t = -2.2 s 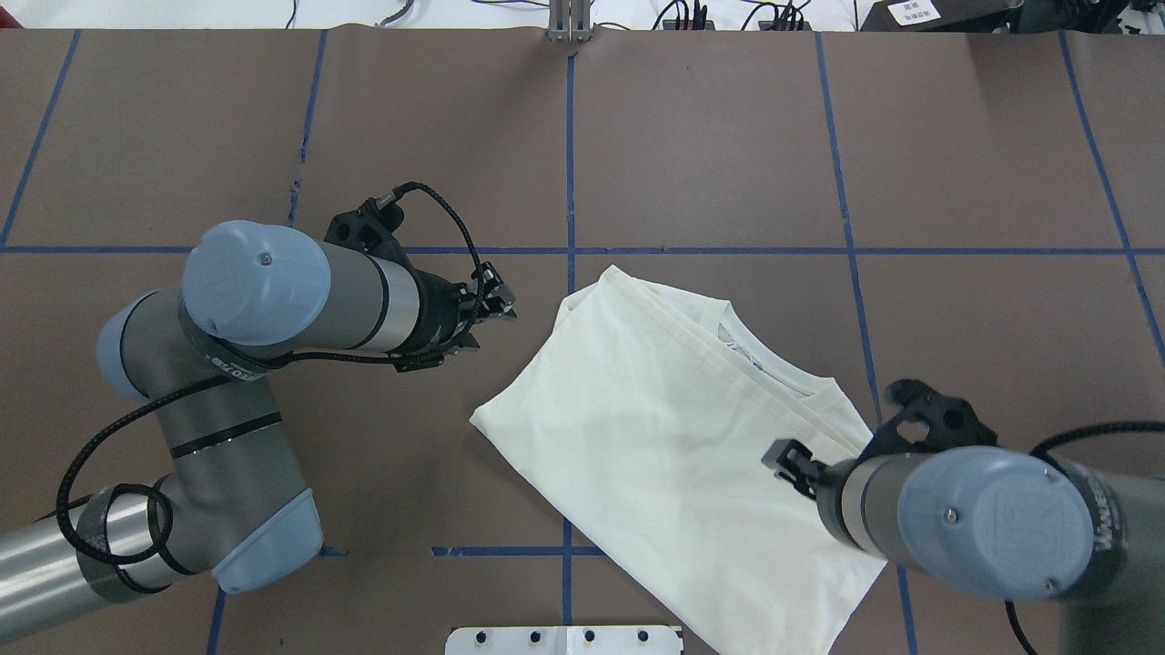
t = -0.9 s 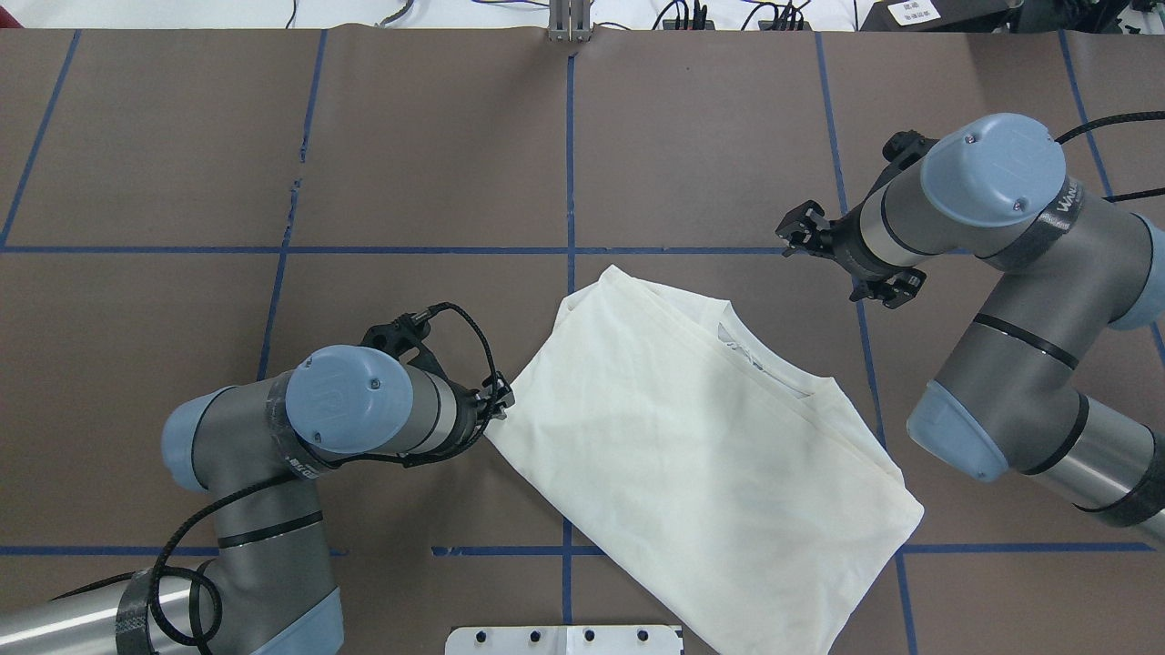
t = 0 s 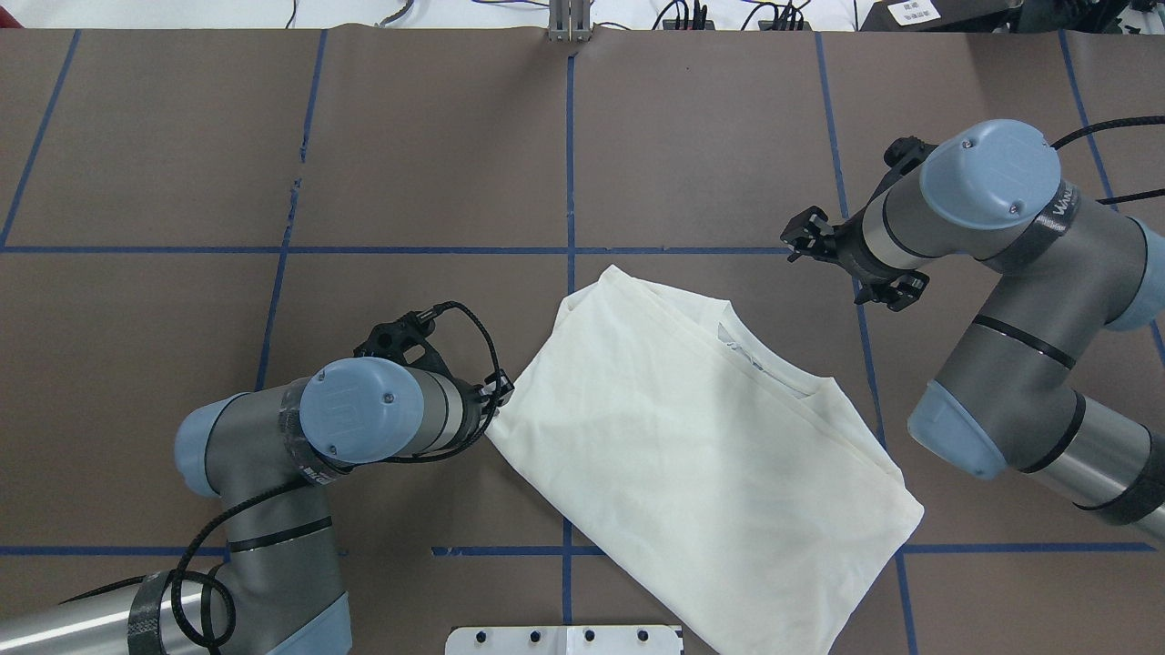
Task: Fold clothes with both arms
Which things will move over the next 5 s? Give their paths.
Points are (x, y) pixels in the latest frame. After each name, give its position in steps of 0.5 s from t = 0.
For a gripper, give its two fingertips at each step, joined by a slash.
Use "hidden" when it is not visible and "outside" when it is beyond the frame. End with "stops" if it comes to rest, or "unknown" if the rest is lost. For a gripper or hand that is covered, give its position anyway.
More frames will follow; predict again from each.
white T-shirt: (699, 466) (679, 453) (589, 381) (557, 326) (542, 300) stops
robot's left gripper: (473, 423)/(498, 406) (472, 385)/(473, 384) (429, 230)/(430, 229) (466, 104)/(467, 103) (458, 96)/(477, 82) (444, 117)/(463, 103) (442, 121)/(463, 106) (439, 124)/(461, 108) stops
robot's right gripper: (794, 257)/(855, 296) (793, 259)/(854, 297) (782, 253)/(843, 291) (752, 254)/(811, 293) (673, 304)/(731, 348) (622, 385)/(677, 429) (594, 400)/(645, 440) (606, 400)/(655, 438) (610, 406)/(657, 442) (614, 415)/(652, 443) (616, 416)/(647, 439)

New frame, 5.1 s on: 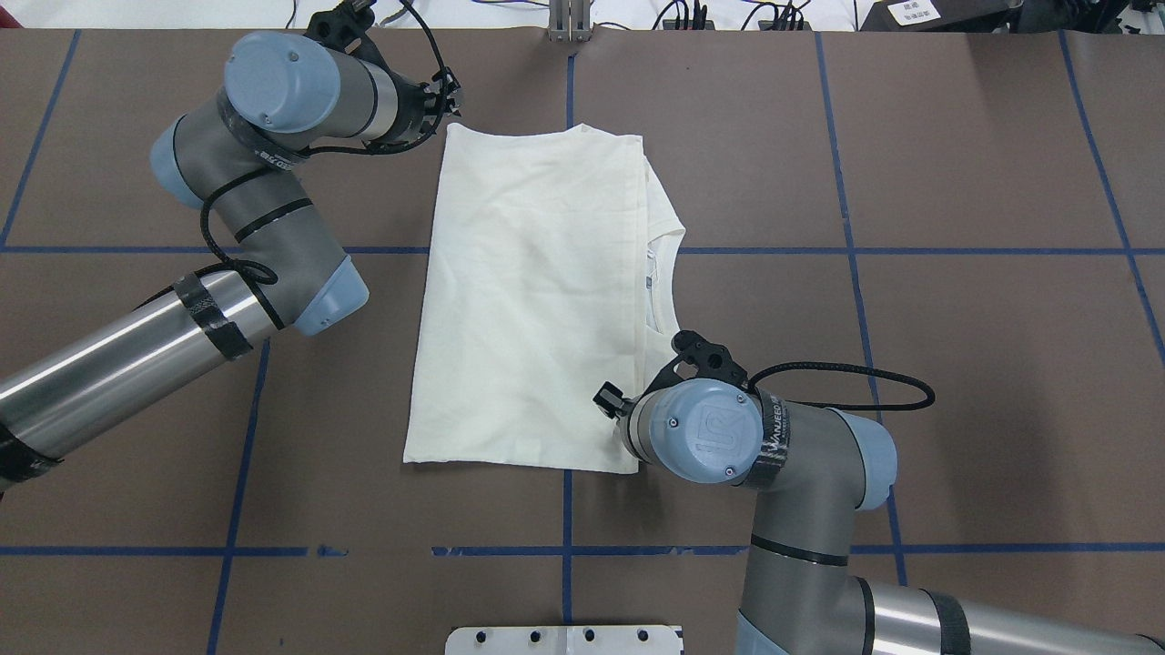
robot's left gripper: (433, 129)/(456, 112) (435, 128)/(458, 112) (449, 195)/(470, 176) (445, 333)/(468, 311) (427, 427)/(453, 403) (417, 471)/(448, 445) (420, 486)/(451, 460) (416, 486)/(447, 460) (417, 486)/(448, 461) (421, 484)/(447, 462) (437, 470)/(438, 470)
robot's right gripper: (619, 418)/(644, 437) (627, 425)/(628, 425) (647, 427)/(648, 427) stops

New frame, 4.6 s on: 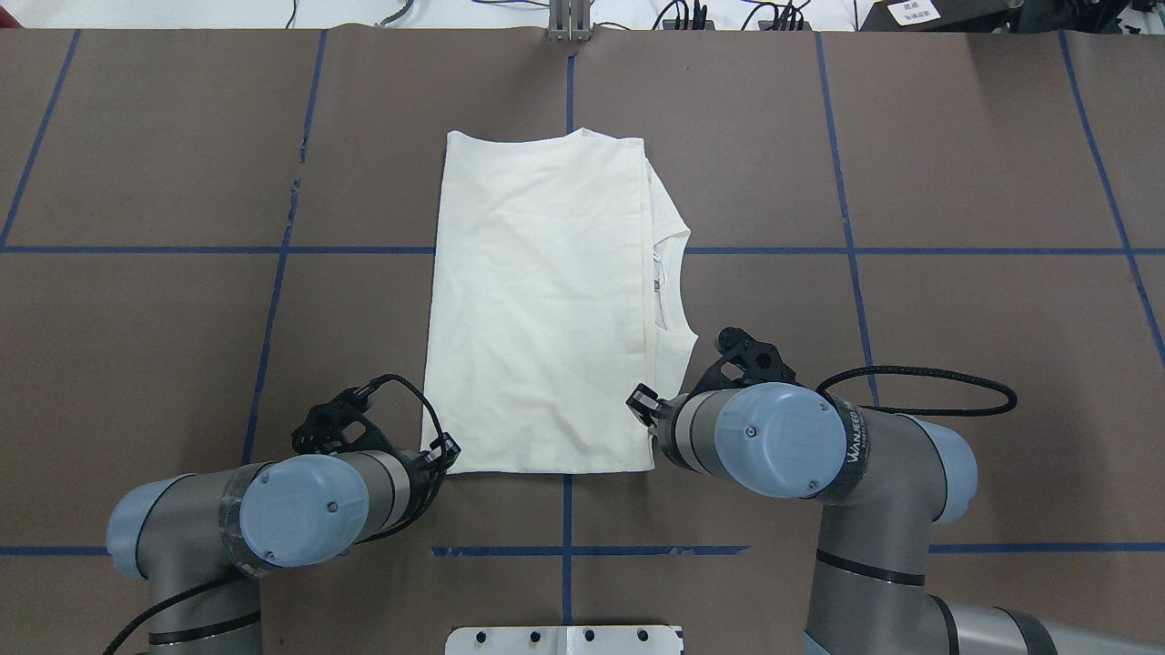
white T-shirt: (553, 306) (553, 306) (568, 336) (569, 328) (570, 319) (572, 310) (572, 301) (567, 281) (565, 269) stops
robot's left gripper: (426, 480)/(444, 465) (438, 468)/(439, 467) (453, 477)/(454, 477) (454, 471)/(455, 470) (456, 360)/(457, 360) (449, 267)/(449, 266) (452, 249)/(453, 249) (448, 213)/(448, 213) (450, 185)/(451, 184) (459, 178)/(464, 174) (433, 144)/(457, 123)
robot's right gripper: (656, 428)/(657, 429) (656, 429)/(657, 429) (672, 450)/(673, 451) (690, 428)/(691, 429) (671, 313)/(672, 314) (649, 249)/(651, 250) (639, 232)/(640, 233) (645, 222)/(646, 223) (650, 216)/(651, 217) (650, 209)/(661, 220) (650, 172)/(695, 215)

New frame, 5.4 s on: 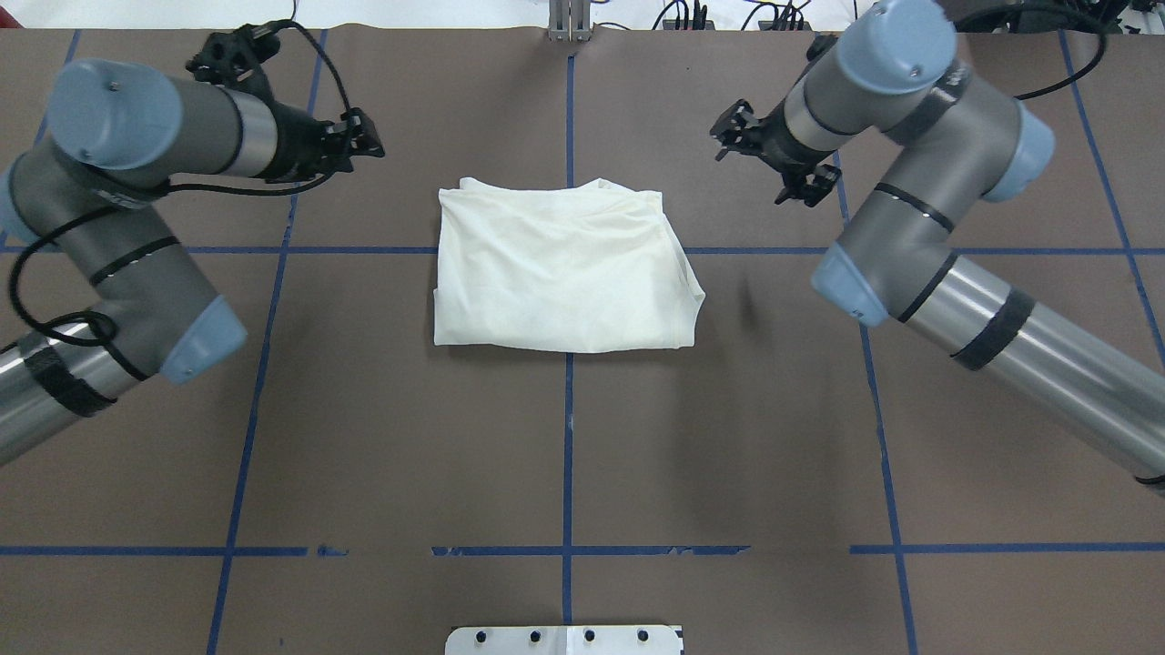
robot's left gripper: (344, 162)/(372, 149) (71, 157)/(106, 163) outside outside outside outside outside outside outside outside outside
robot's right gripper: (732, 156)/(786, 194) (948, 132)/(1015, 150) (1136, 161)/outside outside outside outside outside outside outside outside outside

